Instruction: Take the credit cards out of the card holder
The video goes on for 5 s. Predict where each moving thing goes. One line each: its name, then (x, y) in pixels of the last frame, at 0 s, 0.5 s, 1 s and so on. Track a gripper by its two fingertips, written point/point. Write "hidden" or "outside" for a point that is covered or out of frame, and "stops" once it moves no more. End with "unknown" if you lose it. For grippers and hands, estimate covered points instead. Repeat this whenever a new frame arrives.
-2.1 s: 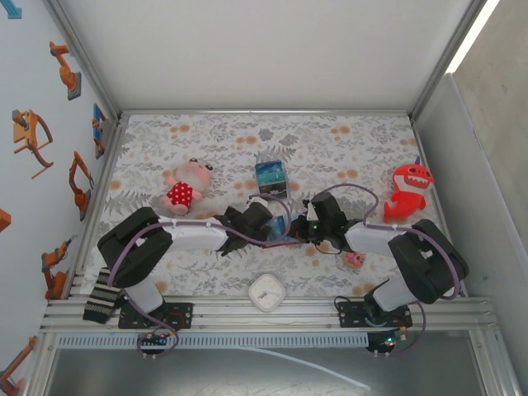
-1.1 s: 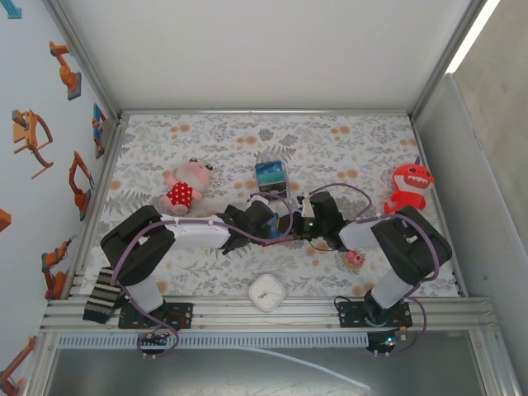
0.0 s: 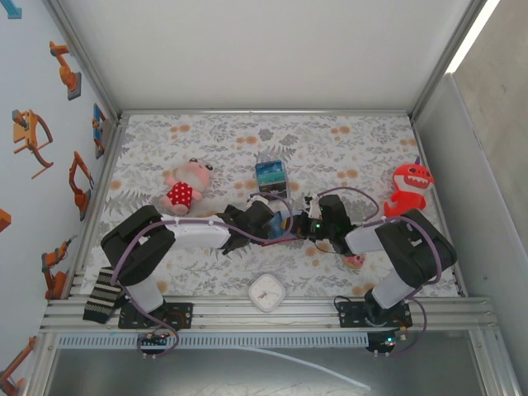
blue credit card: (276, 226) (279, 225) (283, 225) (286, 225) (289, 224) (296, 220) (291, 216) (283, 217) (278, 219) (274, 217) (276, 206)
robot's left gripper: (237, 212)/(262, 225) (237, 212)/(262, 224) (235, 209)/(260, 223) (246, 203)/(271, 216) (247, 207)/(271, 220) (246, 206)/(270, 220) (249, 186)/(273, 203) (265, 191)/(274, 209) (273, 215)/(273, 215) (268, 210)/(268, 210) (270, 200)/(270, 200)
robot's right gripper: (282, 225)/(282, 225) (286, 226)/(286, 226) (292, 224)/(292, 224) (292, 225)/(292, 225) (294, 225)/(294, 225) (302, 220)/(302, 220) (300, 214)/(300, 214) (284, 212)/(284, 212) (283, 219)/(283, 219) (287, 221)/(295, 212) (285, 215)/(291, 206)

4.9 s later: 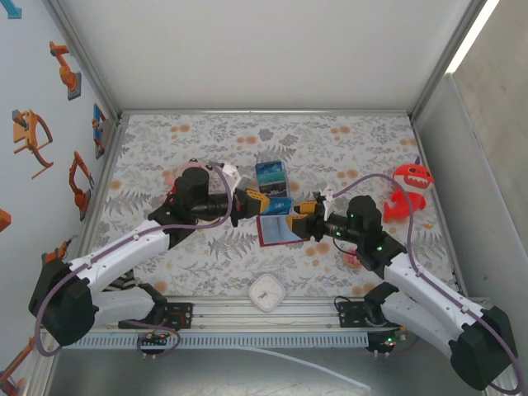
blue credit card: (276, 206) (277, 204) (276, 207) (274, 209) (272, 205) (266, 177) (265, 164) (267, 164) (269, 167) stops
robot's left gripper: (269, 201)/(269, 201) (268, 198)/(269, 200) (262, 192)/(267, 209) (267, 196)/(271, 210) (271, 206)/(271, 206) (260, 175)/(260, 175) (264, 161)/(264, 161) (269, 160)/(269, 160) (270, 161)/(271, 163) (268, 156)/(271, 166) (232, 145)/(253, 165)
robot's right gripper: (287, 217)/(294, 209) (281, 210)/(281, 210) (282, 213)/(282, 213) (278, 216)/(278, 216) (278, 216)/(280, 212) (284, 215)/(302, 198) (296, 202)/(322, 191) (299, 200)/(325, 190) (302, 198)/(328, 189) (301, 202)/(325, 196) (287, 208)/(304, 204)

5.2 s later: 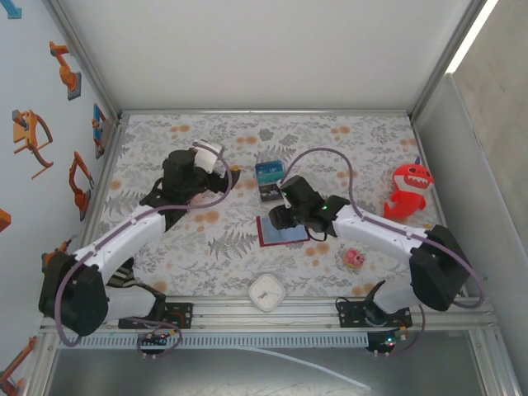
red card holder: (283, 229) (283, 229) (284, 229) (284, 229) (285, 229) (287, 230) (287, 227) (289, 224) (295, 220) (301, 216) (302, 215)
robot's left gripper: (210, 151)/(236, 165) (178, 159)/(209, 159) (171, 163)/(201, 158) (170, 165)/(200, 159) (171, 167)/(201, 161) (172, 165)/(202, 160) (176, 165)/(206, 162) (184, 159)/(214, 160) (189, 157)/(220, 160) stops
robot's right gripper: (274, 215)/(289, 209) (258, 229)/(272, 222) (261, 233)/(274, 227) (264, 232)/(274, 227) (263, 234)/(274, 229) (264, 236)/(275, 230) (269, 232)/(273, 229) (269, 229)/(273, 227) (278, 223)/(286, 220) (292, 213)/(301, 211) (312, 206)/(321, 205)

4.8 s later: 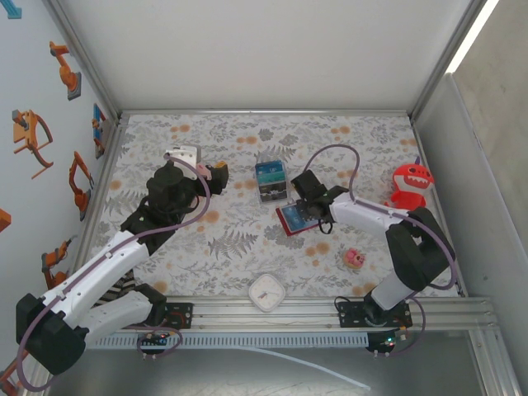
red card holder: (303, 215) (302, 215) (301, 215) (295, 222) (293, 225) (293, 225) (293, 225) (292, 225) (292, 225) (289, 225) (287, 225)
blue credit card: (294, 219) (293, 219) (292, 219) (286, 226) (284, 229) (284, 229) (284, 229) (283, 229) (282, 229) (278, 229) (277, 229)
robot's left gripper: (190, 157)/(221, 161) (193, 158)/(224, 163) (196, 159)/(227, 163) (208, 162)/(237, 168) (225, 168)/(254, 178) (239, 199)/(265, 210) (247, 206)/(272, 217) (250, 206)/(274, 218) (246, 206)/(270, 219) (241, 206)/(265, 219) (240, 206)/(264, 219)
robot's right gripper: (306, 208)/(315, 207) (310, 207)/(321, 206) (308, 214)/(318, 213) (297, 224)/(306, 223) (303, 219)/(316, 218) (293, 218)/(301, 218) (287, 227)/(294, 227) (288, 228)/(293, 228) (287, 228)/(292, 228) (282, 229)/(285, 229) (283, 228)/(288, 229)

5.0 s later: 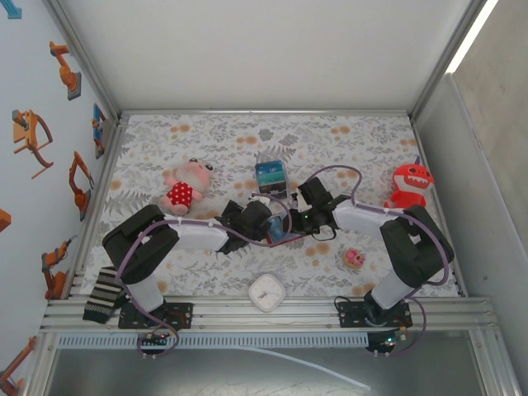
robot's left gripper: (240, 206)/(264, 219) (240, 205)/(264, 219) (239, 205)/(263, 219) (239, 205)/(263, 219) (237, 205)/(261, 218) (234, 205)/(258, 218) (233, 205)/(257, 218) (234, 205)/(258, 219) (234, 205)/(258, 219) (243, 201)/(267, 217) (254, 204)/(276, 221)
robot's right gripper: (283, 228)/(288, 229) (280, 227)/(285, 227) (282, 226)/(286, 226) (282, 226)/(287, 227) (280, 233)/(283, 233) (277, 231)/(279, 231) (274, 229)/(275, 230) (279, 230)/(279, 230) (286, 229)/(287, 229) stops

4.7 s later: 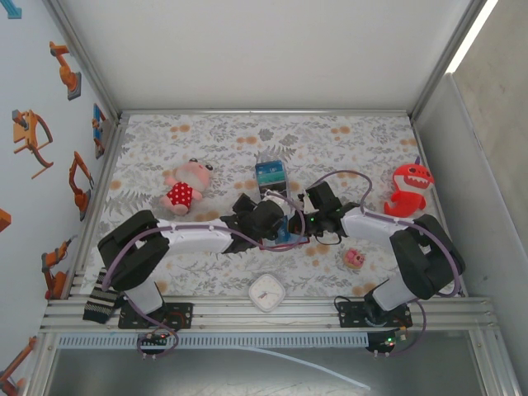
blue credit card: (281, 229) (282, 229) (281, 227) (282, 228) (285, 224) (289, 219) (281, 215) (278, 220) (275, 220) (269, 209) (267, 200)
robot's left gripper: (252, 198)/(276, 214) (253, 205)/(275, 222) (252, 205)/(274, 222) (252, 205)/(274, 222) (251, 200)/(274, 216) (240, 182)/(267, 197) (246, 181)/(268, 199) (265, 204)/(271, 217) (270, 219)/(270, 219) (259, 208)/(259, 208) (259, 200)/(259, 200)
robot's right gripper: (288, 228)/(288, 228) (289, 228)/(289, 228) (288, 224)/(290, 225) (283, 225)/(286, 226) (290, 226)/(291, 226) (293, 218)/(293, 218) (282, 213)/(282, 213) (280, 220)/(280, 220) (280, 220)/(280, 220) (282, 210)/(290, 201) (272, 200)/(275, 194)

